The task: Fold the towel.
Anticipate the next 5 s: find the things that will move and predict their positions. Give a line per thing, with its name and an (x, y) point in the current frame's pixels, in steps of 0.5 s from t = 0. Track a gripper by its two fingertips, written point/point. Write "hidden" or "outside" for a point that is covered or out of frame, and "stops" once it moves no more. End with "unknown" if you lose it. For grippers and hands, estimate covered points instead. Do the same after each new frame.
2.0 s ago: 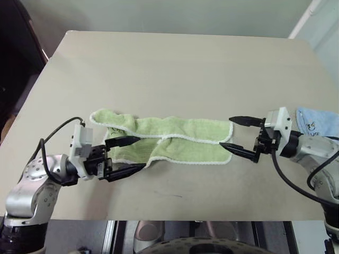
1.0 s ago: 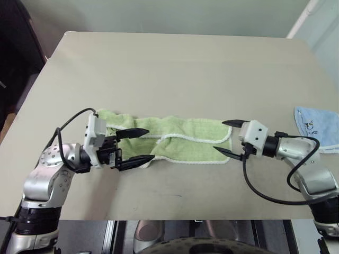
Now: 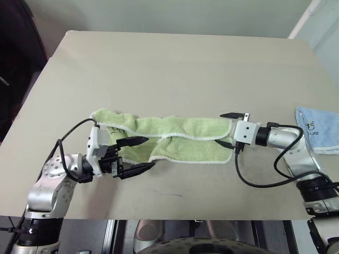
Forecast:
green towel: (165, 139) (165, 139) (166, 139) (172, 138) (178, 135) (182, 134) (183, 134) (185, 135) (199, 110) (213, 76) (208, 84)
left gripper: (149, 139)/(156, 164) (150, 139)/(157, 163) (150, 136)/(158, 160) (121, 114)/(134, 137) (98, 105)/(110, 130) (105, 110)/(113, 134) (108, 107)/(114, 131) (108, 114)/(111, 118) (116, 85)/(118, 88) (128, 49)/(130, 51) (124, 65)/(126, 67)
right gripper: (219, 115)/(214, 140) (217, 119)/(213, 138) (215, 125)/(215, 128) (227, 104)/(226, 106) (236, 96)/(235, 99) (245, 92)/(244, 95) (247, 93)/(246, 96) (249, 93)/(248, 96) (275, 63)/(272, 66) (296, 32)/(293, 35) (291, 58)/(288, 61)

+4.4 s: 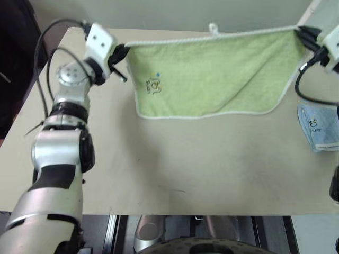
green towel: (214, 74) (209, 82) (205, 90) (197, 101) (195, 117) (193, 131) (192, 133) (193, 131) (195, 127) stops
left gripper: (129, 46)/(130, 48) (125, 62)/(127, 64) (120, 77)/(123, 80) (113, 95)/(117, 98) (108, 120)/(111, 123) (103, 139)/(106, 142) (105, 138)/(109, 141) (114, 125)/(117, 127) (123, 117)/(126, 119) (127, 113)/(130, 116) (123, 107)/(129, 114)
right gripper: (297, 26)/(294, 30) (292, 53)/(289, 56) (286, 79)/(283, 83) (279, 111)/(276, 114) (278, 133)/(275, 136) (277, 149)/(275, 152) (275, 140)/(274, 143) (266, 124)/(264, 126) (260, 112)/(258, 114) (259, 107)/(256, 111) (259, 101)/(250, 113)

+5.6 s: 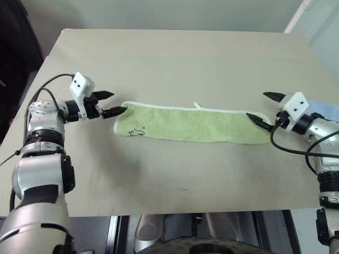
green towel: (194, 124) (196, 125) (198, 125) (197, 125) (195, 125) (199, 127) (217, 130) (232, 133) (227, 130) (210, 131) (205, 131)
left gripper: (114, 94)/(127, 108) (129, 93)/(139, 109) (167, 122)/(170, 145) (177, 124)/(181, 147) (181, 121)/(185, 145) (184, 119)/(189, 142) (190, 115)/(195, 138) (191, 113)/(197, 135) (193, 110)/(198, 133) stops
right gripper: (263, 93)/(246, 113) (268, 111)/(254, 119) (266, 142)/(260, 137) (267, 148)/(263, 137) (264, 143)/(261, 132) (267, 141)/(264, 132) (287, 144)/(284, 139) (305, 150)/(302, 144) (285, 124)/(283, 120) (241, 133)/(239, 130) (218, 142)/(216, 140)

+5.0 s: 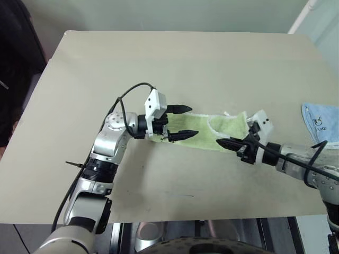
left gripper: (192, 109)/(199, 132) (192, 109)/(198, 132) (191, 108)/(197, 131) (191, 108)/(198, 131) (191, 108)/(198, 130) (192, 107)/(199, 130) (190, 89)/(199, 105) (215, 114)/(218, 116) (224, 139)/(226, 141) (219, 130)/(222, 136) (198, 110)/(202, 116)
right gripper: (218, 142)/(216, 140) (230, 135)/(222, 139) (249, 123)/(234, 134) (247, 127)/(238, 134) (245, 131)/(241, 134) (217, 119)/(214, 121) (229, 107)/(226, 108) (238, 102)/(236, 103) (235, 115)/(233, 115) (232, 117)/(230, 117) (225, 112)/(220, 116)

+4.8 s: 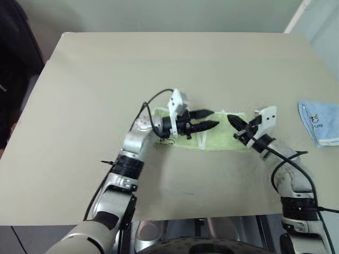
green towel: (201, 130) (199, 131) (198, 131) (196, 131) (195, 130) (196, 129) (203, 129) (215, 129) (220, 130) (220, 132) (222, 132)
left gripper: (215, 112)/(219, 122) (173, 106)/(177, 106) (142, 116)/(149, 108) (138, 138)/(149, 125) (146, 137)/(153, 127) (150, 131)/(154, 125) (173, 128)/(177, 124) (211, 129)/(214, 127) (235, 129)/(240, 128) (254, 112)/(262, 107) (215, 117)/(219, 118)
right gripper: (229, 115)/(227, 115) (218, 107)/(208, 116) (212, 102)/(197, 116) (213, 102)/(198, 115) (215, 104)/(200, 117) (218, 105)/(202, 117) (236, 101)/(218, 112) (262, 95)/(241, 103) (276, 94)/(253, 101) (279, 91)/(255, 98) (241, 97)/(234, 99)

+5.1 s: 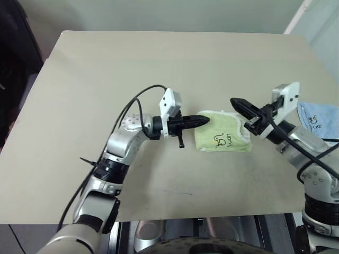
green towel: (222, 132) (224, 132) (224, 133) (225, 134) (224, 133) (224, 132) (226, 131) (229, 132) (229, 131) (178, 115) (127, 99)
left gripper: (208, 118)/(210, 120) (221, 121)/(223, 124) (220, 130)/(222, 137) (209, 113)/(217, 130) (192, 123)/(199, 129) (193, 137)/(203, 134) (211, 139)/(220, 130) (216, 140)/(221, 137) (213, 137)/(218, 134) (164, 124)/(167, 121) (115, 111)/(116, 107)
right gripper: (233, 98)/(230, 99) (224, 115)/(221, 116) (231, 118)/(227, 121) (249, 110)/(235, 118) (252, 105)/(234, 116) (251, 107)/(233, 116) (255, 107)/(236, 116) (257, 106)/(237, 114) (258, 105)/(239, 113) (253, 101)/(234, 110) (247, 97)/(229, 107)

